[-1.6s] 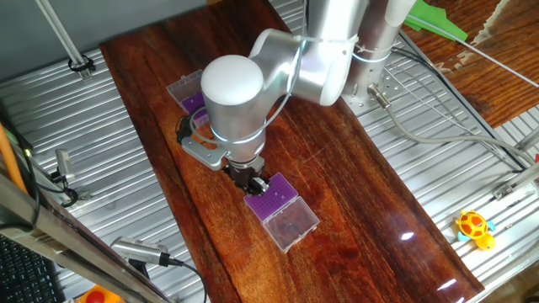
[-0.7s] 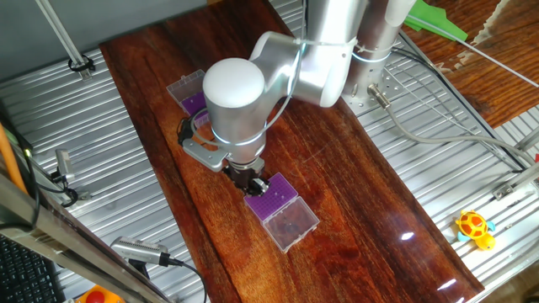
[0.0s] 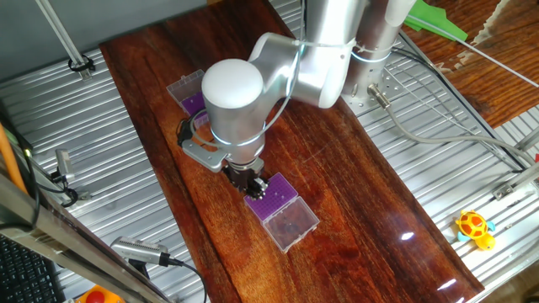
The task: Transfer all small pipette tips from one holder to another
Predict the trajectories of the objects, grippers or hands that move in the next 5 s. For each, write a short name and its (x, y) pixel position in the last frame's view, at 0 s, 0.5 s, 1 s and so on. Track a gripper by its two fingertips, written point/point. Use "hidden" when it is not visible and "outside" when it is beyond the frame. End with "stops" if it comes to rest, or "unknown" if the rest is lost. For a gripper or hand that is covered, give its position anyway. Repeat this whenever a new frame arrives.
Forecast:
gripper: (251, 195)/(245, 192) (251, 186)/(239, 180) (247, 167)/(240, 164) (246, 168)/(240, 165) (245, 170)/(240, 166) (243, 165)/(238, 161) (220, 138)/(220, 138) (209, 125)/(209, 125) (212, 127)/(206, 124) (200, 117)/(200, 117) (188, 107)/(188, 107)

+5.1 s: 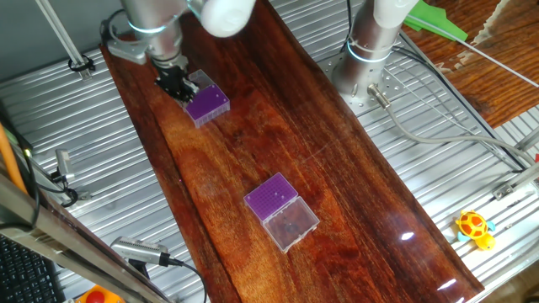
small clear pipette tip: (193, 103) (193, 103) (193, 103) (193, 103) (193, 103) (193, 103) (191, 98) (188, 93) (193, 113) (200, 126) (200, 126)
gripper: (185, 105)/(185, 105) (185, 97)/(185, 97) (192, 99)/(187, 97) (194, 100)/(189, 98) (194, 102)/(188, 100) (191, 102)/(190, 102) (191, 96)/(190, 96) (191, 94)/(190, 94) (197, 117)/(196, 117) (201, 124)/(200, 124) (201, 124)/(200, 123)

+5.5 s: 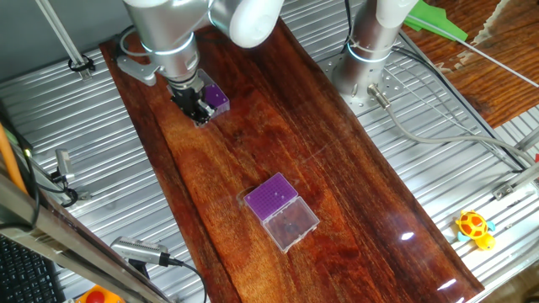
small clear pipette tip: (200, 126) (208, 153) (218, 180) (222, 184) (227, 186) (243, 197) (256, 205) (261, 209) (262, 212) stops
gripper: (201, 124)/(200, 124) (206, 148)/(205, 147) (217, 177)/(216, 177) (217, 178)/(217, 178) (224, 183)/(223, 182) (242, 194)/(241, 194) (253, 203)/(252, 203) (257, 205)/(256, 204) (258, 209)/(258, 208) stops

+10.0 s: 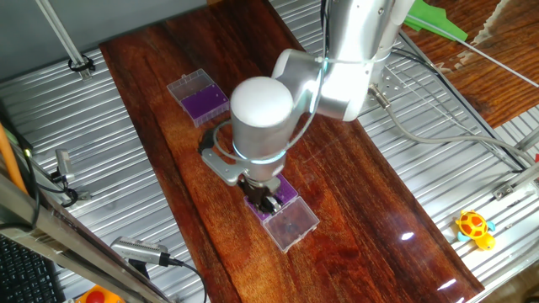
gripper: (260, 209)/(258, 207) (243, 179)/(243, 179) (236, 162)/(236, 162) (235, 163)/(235, 163) (235, 163)/(235, 163) (233, 157)/(233, 157) (226, 124)/(226, 124) (223, 108)/(223, 108) (224, 107)/(221, 105) (223, 99)/(218, 95) (223, 100)/(219, 97)

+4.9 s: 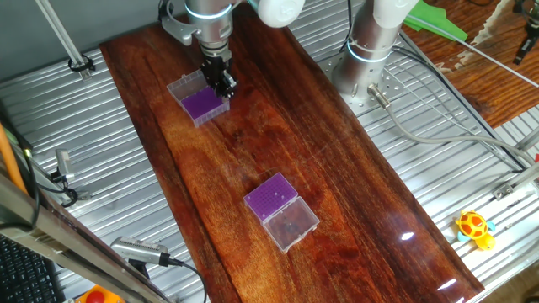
small clear pipette tip: (224, 99) (224, 99) (224, 99) (224, 99) (224, 99) (223, 99) (223, 90) (224, 99) (226, 107) (227, 110) (238, 119)
green flag on white stick: (448, 31) (448, 31) (448, 31) (448, 31) (448, 31) (448, 31) (448, 31) (447, 30) (446, 26) (444, 21) (442, 17)
gripper: (223, 100)/(219, 97) (224, 101)/(219, 97) (224, 101)/(220, 98) (225, 101)/(221, 98) (225, 101)/(221, 98) (223, 100)/(223, 99) (222, 92)/(221, 91) (221, 94)/(220, 94) (227, 112)/(226, 111) (227, 112)/(226, 111) (235, 118)/(234, 117)

